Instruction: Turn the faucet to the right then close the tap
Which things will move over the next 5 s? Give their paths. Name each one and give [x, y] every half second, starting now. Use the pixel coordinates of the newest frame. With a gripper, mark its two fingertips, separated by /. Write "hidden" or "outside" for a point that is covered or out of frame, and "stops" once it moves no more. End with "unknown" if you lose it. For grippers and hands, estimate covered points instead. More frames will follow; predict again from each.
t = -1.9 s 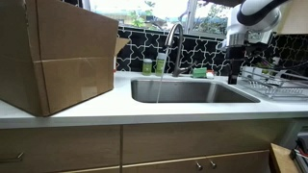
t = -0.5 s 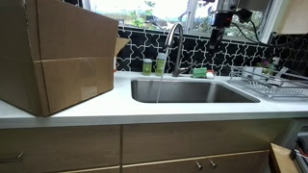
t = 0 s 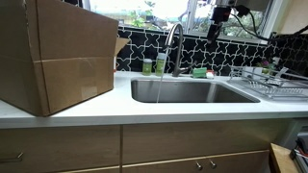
gripper: [212, 46]/[208, 49] [198, 25]/[190, 31] [190, 24]/[181, 30] [187, 25]/[176, 30] [179, 30]/[166, 30] [175, 34]/[163, 32] [171, 35]/[166, 34] [171, 35]/[166, 34] [174, 36]/[169, 35] [179, 36]/[174, 36] [184, 37]/[179, 36]

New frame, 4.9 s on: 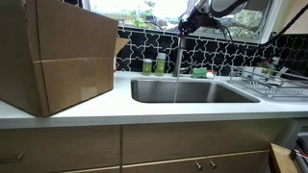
gripper: [183, 37]/[178, 36] [186, 37]/[182, 37] [189, 38]/[185, 38] [190, 38]/[186, 38] [192, 40]/[183, 40] [202, 37]/[193, 38] [201, 37]/[192, 39] [215, 48]/[206, 48] [218, 50]/[209, 49] [217, 52]/[209, 51] [206, 58]/[199, 58]

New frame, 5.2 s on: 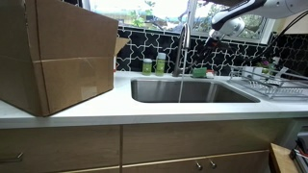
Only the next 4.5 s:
gripper: [203, 60]/[197, 60] [197, 62]/[191, 62] [194, 64]/[189, 63] [191, 63]/[186, 62] [191, 63]/[186, 62] [196, 62]/[191, 60] [206, 56]/[202, 53] [220, 51]/[216, 45] [232, 42]/[226, 35] [234, 38]/[227, 31]

